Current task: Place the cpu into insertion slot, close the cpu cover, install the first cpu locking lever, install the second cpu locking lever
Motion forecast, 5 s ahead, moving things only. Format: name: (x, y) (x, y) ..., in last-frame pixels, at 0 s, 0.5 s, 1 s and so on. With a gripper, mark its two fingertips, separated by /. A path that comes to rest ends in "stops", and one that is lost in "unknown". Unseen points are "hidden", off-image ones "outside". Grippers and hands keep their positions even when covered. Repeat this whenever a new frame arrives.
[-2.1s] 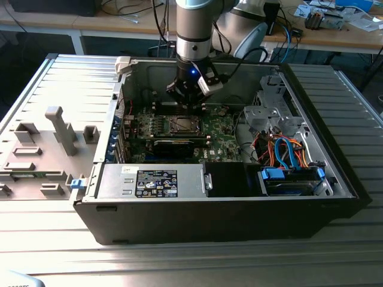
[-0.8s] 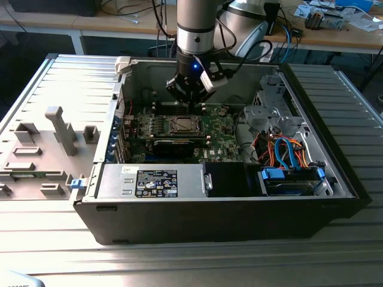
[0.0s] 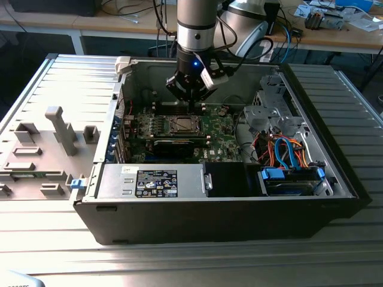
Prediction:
gripper: (191, 112)/(191, 112) (191, 112)/(191, 112) (191, 113)/(191, 113) (191, 117)/(191, 117) (192, 121)/(192, 121) (192, 121)/(191, 121) (190, 123)/(189, 123) (184, 125)/(184, 125) (179, 127)/(179, 127) (177, 129)/(177, 129) (175, 131)/(175, 131)

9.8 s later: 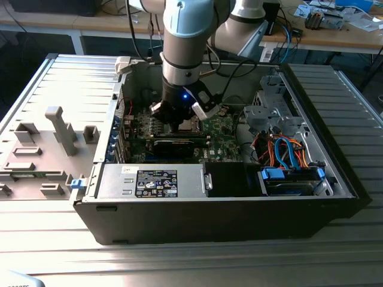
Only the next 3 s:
gripper: (175, 130)/(175, 130) (178, 131)/(177, 131) (182, 131)/(182, 131) (184, 130)/(184, 130) (184, 127)/(184, 127) (185, 123)/(184, 123) (185, 119)/(185, 119)

